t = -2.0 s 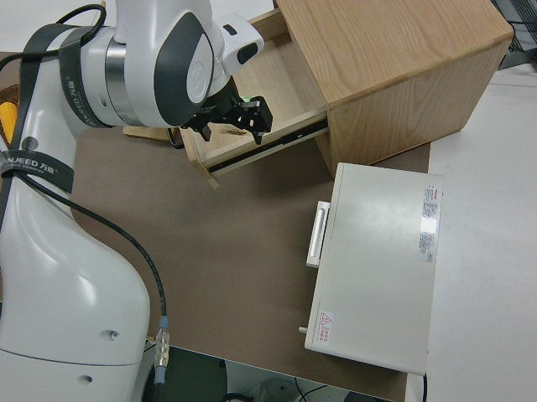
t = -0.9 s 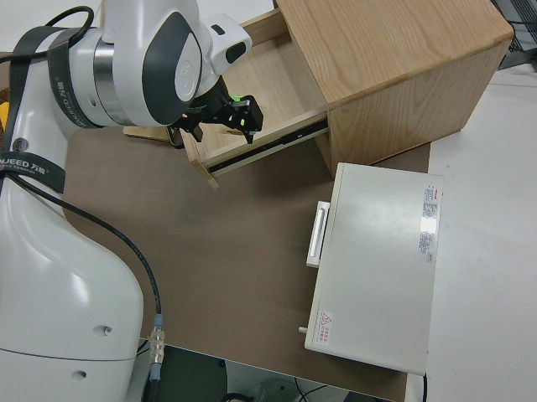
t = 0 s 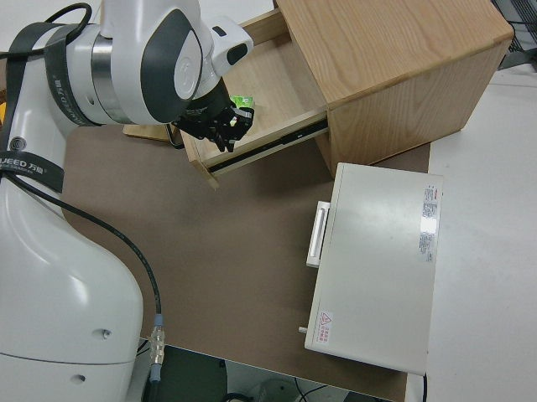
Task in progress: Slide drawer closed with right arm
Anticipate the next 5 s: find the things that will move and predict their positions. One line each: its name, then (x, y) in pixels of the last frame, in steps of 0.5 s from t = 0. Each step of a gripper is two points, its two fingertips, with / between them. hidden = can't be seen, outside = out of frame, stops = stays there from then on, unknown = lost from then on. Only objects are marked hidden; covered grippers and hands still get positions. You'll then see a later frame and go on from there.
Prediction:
wooden drawer with black handle: (242, 99) (242, 99) (242, 99) (242, 99) (242, 99) (242, 99) (242, 99) (242, 99) (245, 97) (255, 93) (264, 90)
green tissue pack: (238, 114) (238, 114) (238, 114) (238, 114) (238, 114) (238, 114) (238, 114) (238, 114) (242, 112) (251, 108) (261, 105)
black robot gripper: (222, 151)/(231, 151) (191, 149)/(198, 149) (160, 147)/(165, 148) (133, 145)/(137, 145) (124, 142)/(127, 140) (118, 140)/(122, 136) (128, 140)/(132, 136) (139, 133)/(144, 129) (152, 128)/(157, 125) (166, 126)/(172, 123) (181, 125)/(186, 121)

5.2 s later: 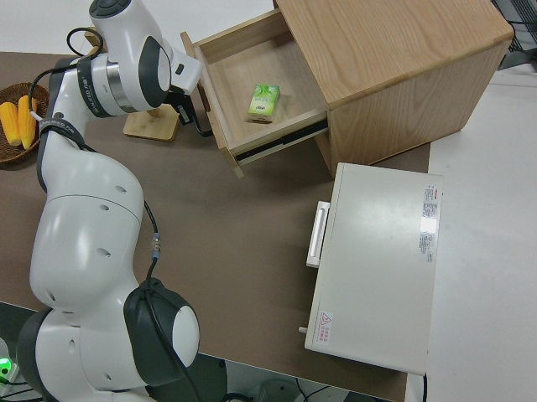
wooden drawer with black handle: (268, 88) (288, 79) (309, 71) (330, 62) (354, 52) (357, 51) (359, 50) stops
green tissue pack: (264, 103) (285, 94) (306, 86) (323, 79) hidden hidden hidden hidden hidden hidden hidden
black robot gripper: (186, 124)/(192, 121) (209, 119)/(215, 115) (232, 114)/(238, 110) (255, 108)/(261, 104) (277, 99)/(283, 95) (281, 97)/(287, 92) (284, 94)/(290, 90) stops

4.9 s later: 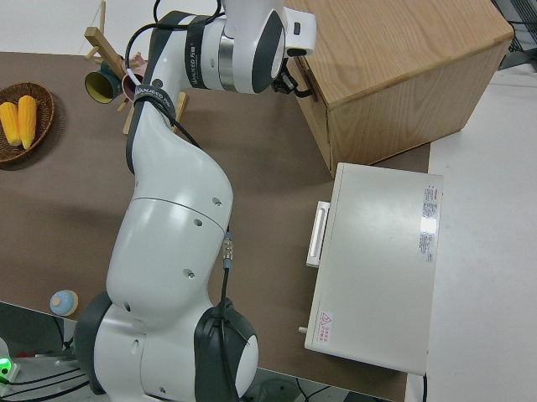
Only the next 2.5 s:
black robot gripper: (289, 92)/(295, 88) (277, 96)/(282, 93) (252, 107)/(257, 105) (227, 118)/(230, 118) (223, 129)/(228, 130) (238, 141)/(245, 141)

